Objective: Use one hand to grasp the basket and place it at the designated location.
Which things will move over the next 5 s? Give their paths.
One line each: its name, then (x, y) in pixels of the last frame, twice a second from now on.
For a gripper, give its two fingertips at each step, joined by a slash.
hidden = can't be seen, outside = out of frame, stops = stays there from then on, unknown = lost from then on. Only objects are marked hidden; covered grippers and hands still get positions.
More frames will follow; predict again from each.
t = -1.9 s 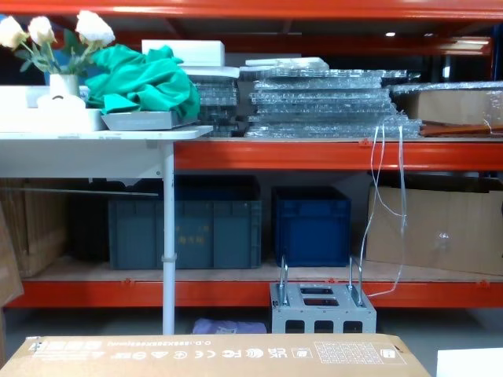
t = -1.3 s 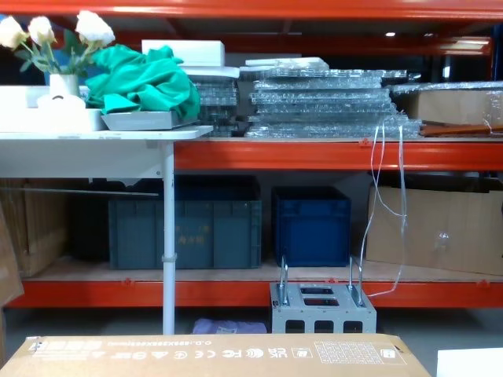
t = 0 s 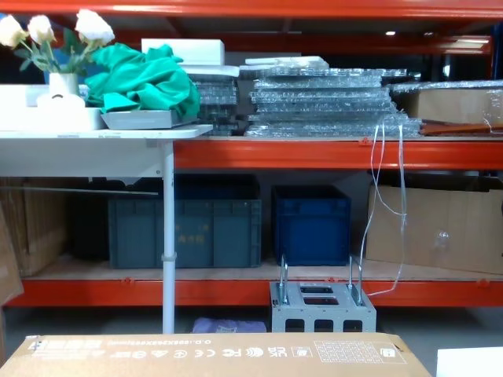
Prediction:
clear plastic basket with red-brown bar handle: hidden hidden hidden hidden hidden hidden hidden hidden hidden (494, 287) (465, 284)

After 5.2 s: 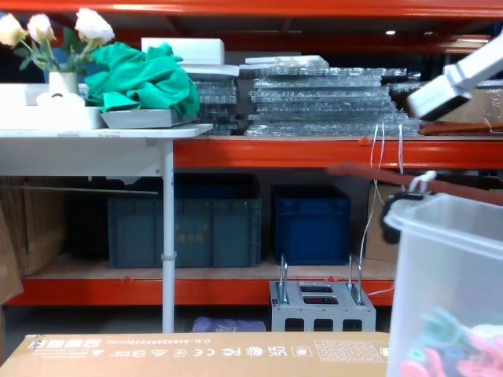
clear plastic basket with red-brown bar handle: (451, 283) (420, 287) (403, 292) (386, 298) (370, 304) (358, 314) (352, 330) (352, 338) (356, 344) (360, 347) (362, 351)
black two-finger gripper: outside (482, 254)/(485, 257) (442, 259)/(445, 261) (406, 268)/(408, 271) (373, 285)/(376, 288) (355, 310)/(358, 313) (360, 350)/(362, 352) (361, 368)/(364, 370) (367, 375)/(369, 375) (373, 375)/(376, 375) (376, 375)/(380, 375)

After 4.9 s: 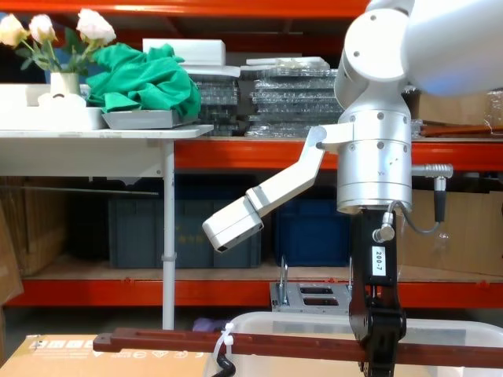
black two-finger gripper: (376, 375)/(380, 375) (376, 375)/(380, 375) (374, 375)/(384, 375) (371, 375)/(387, 375) (373, 375)/(397, 375) (390, 375)/(425, 375) (394, 375)/(431, 375) (391, 369)/(427, 375) (389, 366)/(425, 375) (380, 333)/(416, 363) (383, 293)/(415, 327)

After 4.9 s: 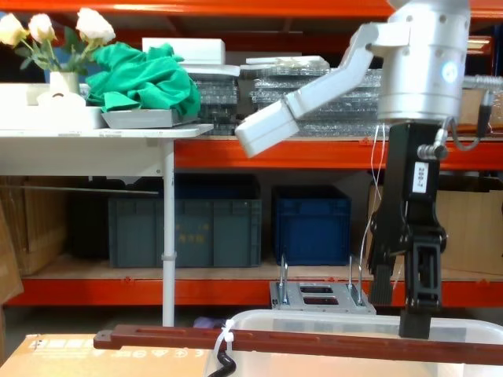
black two-finger gripper: (380, 304)/(413, 338) (389, 264)/(419, 297) (394, 251)/(423, 285) (406, 256)/(434, 291) (405, 281)/(430, 316) (386, 312)/(408, 344) (380, 338)/(400, 371) (380, 354)/(400, 375) (380, 365)/(398, 375) (380, 374)/(397, 375) (383, 375)/(394, 375)

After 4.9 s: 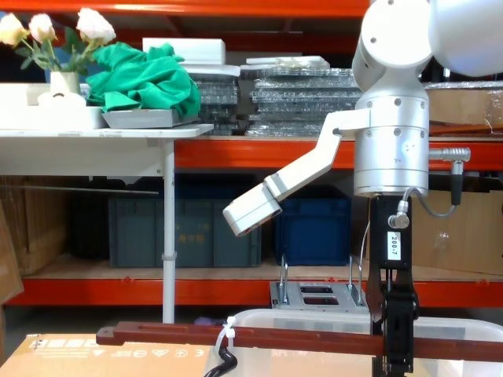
clear plastic basket with red-brown bar handle: (363, 348) (363, 346) (364, 344) (365, 340) (367, 331) (374, 317) (382, 306) (404, 294) (430, 288) (453, 287) (473, 290)
black two-finger gripper: (383, 375)/(395, 375) (387, 375)/(391, 375) (387, 374)/(391, 375) (389, 367)/(393, 370) (396, 346)/(401, 349) (405, 306)/(410, 309) (419, 279)/(424, 281) (455, 261)/(460, 264) outside outside outside

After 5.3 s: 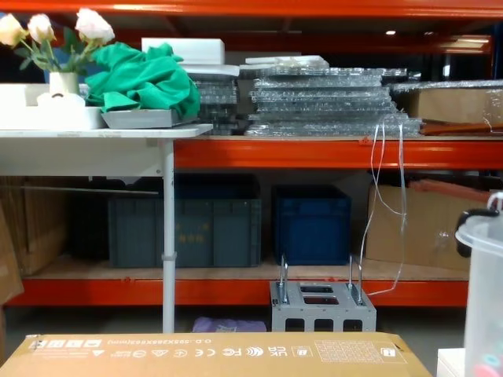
clear plastic basket with red-brown bar handle: (485, 292) (498, 310) hidden hidden hidden hidden hidden hidden hidden hidden hidden

